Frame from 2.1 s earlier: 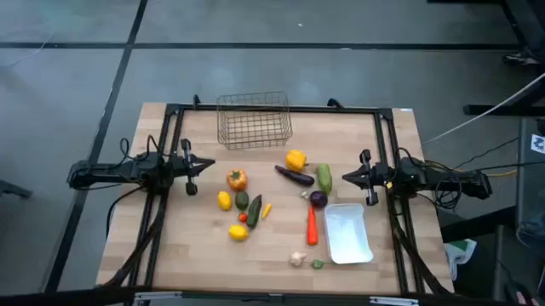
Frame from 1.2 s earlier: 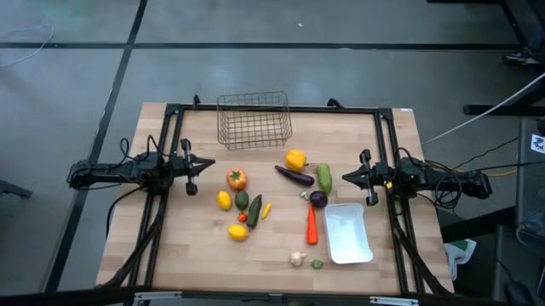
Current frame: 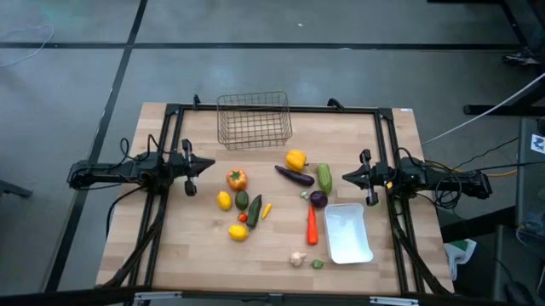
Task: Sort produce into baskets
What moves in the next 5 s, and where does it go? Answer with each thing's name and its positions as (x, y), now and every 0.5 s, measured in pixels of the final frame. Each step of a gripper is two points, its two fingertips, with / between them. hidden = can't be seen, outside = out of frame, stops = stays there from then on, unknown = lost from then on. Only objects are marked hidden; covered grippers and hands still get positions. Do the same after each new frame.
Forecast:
robot's left gripper: (215, 163)/(215, 163) (215, 160)/(215, 162) (214, 154)/(214, 163) (207, 146)/(204, 154) (220, 145)/(222, 154) (230, 173)/(237, 178) (232, 170)/(241, 178) (232, 168)/(244, 180) (231, 170)/(241, 185) stops

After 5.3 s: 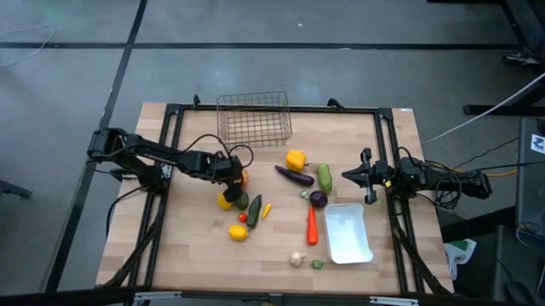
orange tomato: (239, 178) (248, 174) (259, 139) (266, 108) (266, 111) (264, 118) (264, 120) stops
robot's left gripper: (234, 171)/(241, 186) (242, 169)/(249, 183) (261, 144)/(269, 159) (258, 102)/(269, 113) (260, 110)/(271, 119) (259, 117)/(270, 126) (259, 117)/(270, 126) (258, 116)/(271, 128) (258, 113)/(271, 124) (258, 107)/(272, 120) (254, 126)/(265, 142)

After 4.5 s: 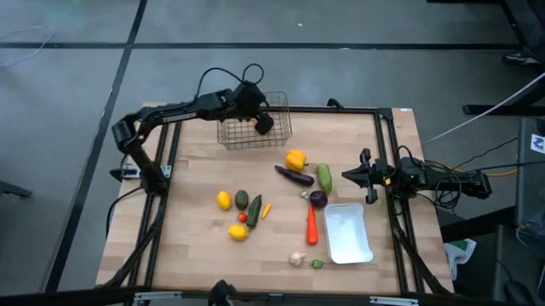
robot's left gripper: (258, 107)/(272, 120) (254, 126)/(265, 142) (263, 163)/(268, 181) (263, 179)/(268, 197) stops
robot's right gripper: (341, 175)/(341, 175) (341, 174)/(341, 174) (344, 172)/(344, 171) (345, 173)/(343, 164) (348, 168)/(346, 157) (339, 157)/(345, 148) (327, 156)/(333, 148) (323, 159)/(330, 150) (324, 159)/(331, 152) (324, 169)/(333, 164) (319, 175)/(328, 171)

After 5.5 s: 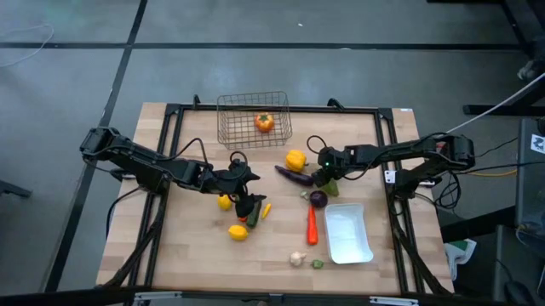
light green gourd: (327, 183) (325, 180) (326, 172) (329, 198) (342, 222) (351, 228) stops
robot's left gripper: (261, 179)/(266, 197) (261, 179)/(266, 197) (261, 179)/(266, 197) (261, 179)/(266, 197) (261, 179)/(266, 197) (261, 179)/(266, 197) (261, 179)/(266, 197) (261, 179)/(266, 197) (261, 179)/(266, 198) (261, 178)/(266, 197) (269, 172)/(273, 192)
robot's right gripper: (319, 178)/(326, 175) (317, 176)/(323, 173) (317, 170)/(324, 165) (314, 196)/(320, 189) (331, 227)/(339, 221) (341, 224)/(349, 220) (342, 222)/(350, 217) (343, 223)/(351, 218) (346, 226)/(354, 222) (344, 227)/(356, 220) (343, 231)/(358, 222)

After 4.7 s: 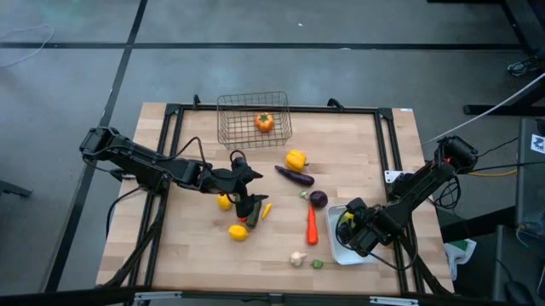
long purple eggplant: (295, 176) (295, 176) (295, 176) (295, 176) (294, 177) (293, 178) (295, 181) (299, 187) (311, 206) (326, 224) (339, 231)
robot's right gripper: (342, 228)/(357, 220) (342, 233)/(357, 222) (319, 227)/(330, 211) (302, 196)/(311, 178) (301, 184)/(309, 168) (302, 184)/(310, 171) (303, 183)/(307, 177) (311, 195)/(316, 188) (323, 218)/(329, 212) (336, 240)/(343, 235) (347, 248)/(355, 244)

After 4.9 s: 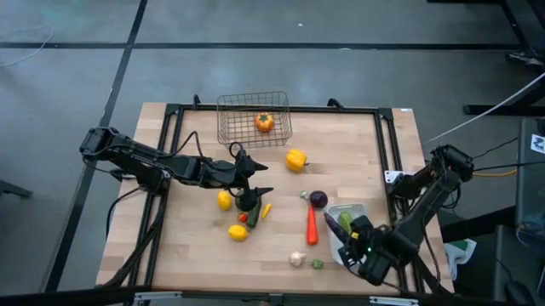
robot's left gripper: (268, 169)/(273, 189) (268, 169)/(273, 189) (268, 169)/(273, 189) (268, 169)/(273, 189) (257, 171)/(266, 187) (227, 177)/(241, 188) (211, 187)/(229, 191) (213, 195)/(231, 195) (214, 200)/(231, 199) stops
robot's right gripper: (347, 247)/(355, 243) (348, 246)/(356, 242) (347, 246)/(358, 241) (347, 248)/(361, 241) (345, 248)/(361, 240) (345, 249)/(361, 241) (341, 255)/(356, 247) stops

